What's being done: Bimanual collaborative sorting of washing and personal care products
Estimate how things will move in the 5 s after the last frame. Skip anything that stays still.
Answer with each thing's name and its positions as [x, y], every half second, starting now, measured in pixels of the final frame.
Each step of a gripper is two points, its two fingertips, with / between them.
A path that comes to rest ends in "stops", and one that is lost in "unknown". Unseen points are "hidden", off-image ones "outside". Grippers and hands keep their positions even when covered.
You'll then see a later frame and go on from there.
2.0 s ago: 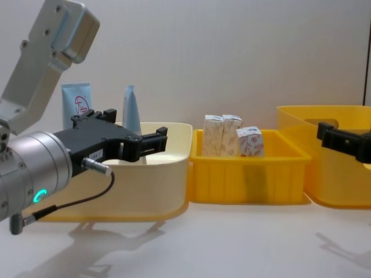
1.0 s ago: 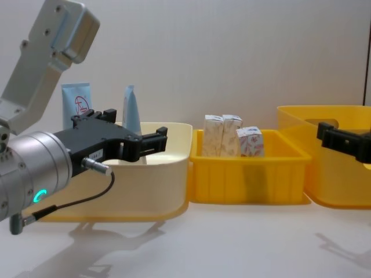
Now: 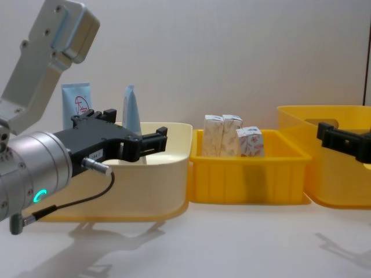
right gripper: [321, 130]/[370, 127] [321, 130]/[370, 127] outside outside outside outside [283, 97]/[335, 97] [261, 103]/[314, 102] [237, 114]/[290, 110] [225, 124]/[277, 119] [219, 134]/[272, 127]

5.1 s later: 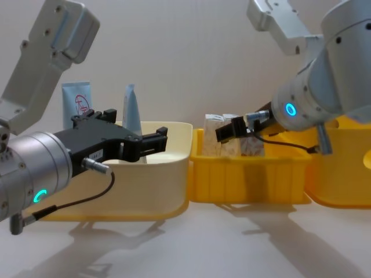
red floral patterned carton: [252, 161] [252, 161] [252, 161] [254, 161] [254, 161] [254, 161] [253, 160] [250, 144] [252, 94] [282, 38] [316, 34]
right gripper: [218, 136]/[271, 129] [220, 142]/[272, 134] [224, 145]/[274, 138] [234, 144]/[265, 141] [236, 144]/[263, 141] [236, 144]/[263, 141] [235, 143]/[262, 140] [232, 126]/[259, 123] [235, 77]/[261, 74] [265, 24]/[290, 20] [297, 13]/[323, 9]

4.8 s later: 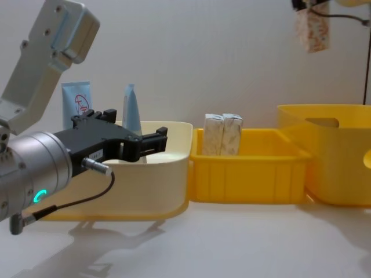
red floral patterned carton: [313, 16] [322, 60] [330, 105] [339, 149] [334, 150] stops
left gripper: [112, 114]/[164, 132] [112, 114]/[164, 132] [112, 114]/[164, 132] [112, 114]/[164, 132] [115, 114]/[165, 132] [119, 118]/[167, 138] [116, 117]/[164, 135] [116, 116]/[162, 132] [120, 117]/[164, 130] [127, 119]/[159, 128] [133, 122]/[153, 126]
right gripper: [294, 3]/[320, 0] [302, 26]/[328, 24] [309, 49]/[337, 47] [317, 72]/[346, 71] [312, 76]/[353, 73] stops

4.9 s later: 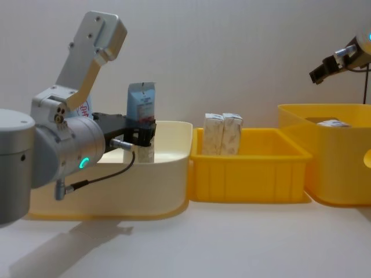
blue and white tube: [140, 140] [140, 140] [140, 140] [140, 140] [137, 116] [138, 63] [138, 24] [133, 10] [129, 10] [132, 10] [139, 11]
left gripper: [133, 122]/[152, 126] [134, 122]/[153, 126] [134, 122]/[153, 126] [134, 122]/[153, 126] [131, 98]/[151, 103] [129, 39]/[149, 43] [125, 5]/[145, 6] [117, 0]/[137, 0] [111, 0]/[132, 0] [115, 0]/[135, 0] [121, 0]/[142, 0]
right gripper: [312, 78]/[354, 74] [312, 78]/[354, 74] [312, 78]/[354, 74] [312, 78]/[354, 74] [312, 78]/[354, 74] [309, 78]/[351, 70] [293, 73]/[334, 62] [269, 67]/[307, 53] [247, 67]/[282, 46] [222, 72]/[253, 42] [204, 75]/[230, 40]

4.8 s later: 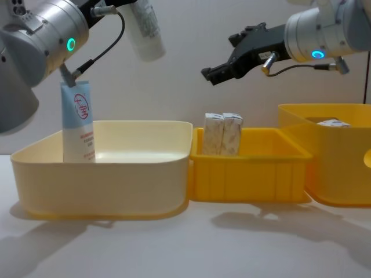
blue and white tube: [138, 9] [141, 13] [144, 16] [146, 15] [148, 16] [153, 20] [157, 25] [157, 34] [156, 36] stops
left gripper: [120, 0]/[140, 0] [123, 0]/[143, 0] [126, 0]/[147, 0] [129, 0]/[149, 0] [130, 0]/[150, 0] [135, 0]/[155, 0] [139, 1]/[159, 1] [139, 8]/[159, 6] stops
right gripper: [205, 75]/[231, 41] [202, 74]/[228, 40] [198, 76]/[224, 41] [187, 80]/[213, 47] [177, 76]/[202, 46] [166, 74]/[191, 46] [156, 73]/[181, 45] [151, 74]/[176, 46] [151, 71]/[169, 52] stops

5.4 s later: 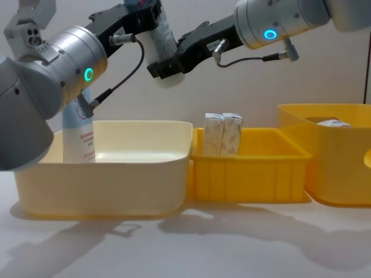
blue and white tube: [155, 37] [155, 37] [167, 30] [201, 21] [247, 21] [292, 31] [337, 41] [347, 45] [334, 37] [355, 161] [355, 161]
left gripper: [138, 10]/[158, 8] [129, 7]/[169, 4] [124, 4]/[175, 3] stops
right gripper: [150, 71]/[168, 53] [150, 71]/[168, 53] [161, 65]/[179, 47] [196, 56]/[213, 40] [242, 56]/[260, 41] [291, 66]/[308, 52] [340, 77]/[356, 64] [353, 79]/[370, 67] [341, 71]/[361, 59] [335, 70]/[367, 49] [334, 70]/[366, 48]

